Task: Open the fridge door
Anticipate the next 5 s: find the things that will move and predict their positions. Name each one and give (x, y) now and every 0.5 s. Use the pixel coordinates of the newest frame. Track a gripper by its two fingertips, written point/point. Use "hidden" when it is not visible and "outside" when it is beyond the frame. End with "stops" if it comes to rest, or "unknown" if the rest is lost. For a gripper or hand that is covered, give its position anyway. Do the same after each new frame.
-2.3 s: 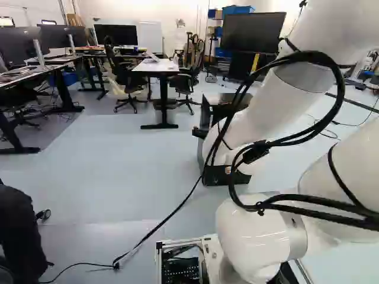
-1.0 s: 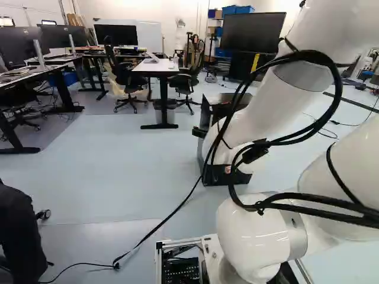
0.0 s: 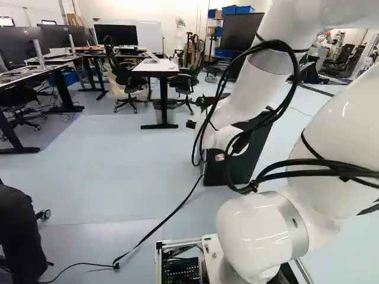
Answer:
robot gripper: (200, 99)/(225, 102) (195, 96)/(219, 99) (196, 98)/(218, 101) (196, 100)/(217, 103) (197, 105)/(216, 108) (199, 111)/(217, 113) (201, 115)/(217, 118) (202, 116)/(216, 121) (203, 116)/(216, 120) (206, 115)/(217, 120) (212, 115)/(220, 120)

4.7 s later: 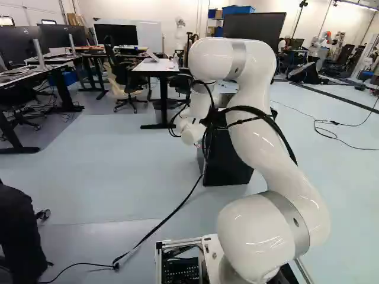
black mini fridge door: (235, 150) (235, 150) (237, 153) (240, 158) (243, 160) (246, 162) (249, 164) (249, 164) (249, 164) (250, 164) (253, 165)
robot gripper: (208, 115)/(218, 120) (214, 116)/(221, 121) (220, 121)/(226, 126) (227, 127)/(232, 132) (232, 133)/(238, 139) (238, 138)/(243, 147) (243, 144)/(249, 154) (246, 147)/(255, 165) (246, 148)/(258, 170) (245, 145)/(256, 167) (249, 143)/(260, 166)

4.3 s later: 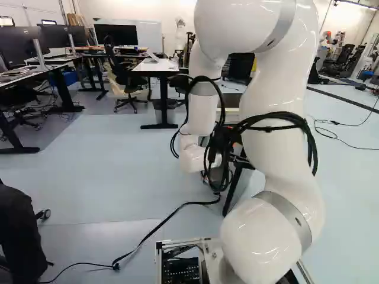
black mini fridge door: (249, 164) (252, 165) (255, 166) (260, 167) (262, 167) (262, 167) (262, 167) (262, 167) (266, 168) (272, 168) (277, 169)
long black cable: (143, 240) (144, 240) (144, 239) (144, 239) (144, 239) (144, 239) (144, 239) (144, 239) (145, 239) (147, 245) (148, 251)
robot gripper: (243, 146)/(255, 167) (247, 144)/(258, 166) (252, 141)/(262, 165) (257, 138)/(266, 164) (259, 137)/(268, 163) (258, 146)/(270, 173) (255, 145)/(267, 171) (258, 138)/(268, 165) (266, 133)/(275, 157) (273, 132)/(282, 155) (278, 131)/(288, 154)

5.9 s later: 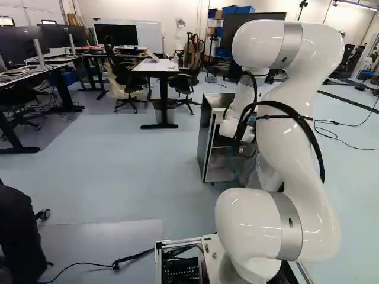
black mini fridge door: (277, 169) (281, 169) (285, 169) stops
long black cable: (148, 251) (151, 256) (154, 260) stops
robot gripper: (277, 130)/(287, 152) (284, 128)/(294, 149) (289, 127)/(300, 147) (284, 130)/(294, 151) (277, 132)/(287, 153) (270, 132)/(280, 154) (269, 131)/(279, 153) (267, 129)/(277, 150) (261, 123)/(273, 141) (255, 117)/(269, 132) (244, 110)/(261, 122)

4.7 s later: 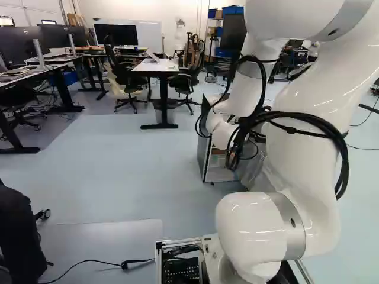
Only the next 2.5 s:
robot gripper: (252, 114)/(267, 128) (238, 108)/(258, 119) (224, 102)/(248, 110) (214, 102)/(240, 107) (207, 102)/(234, 105) (205, 102)/(232, 105)

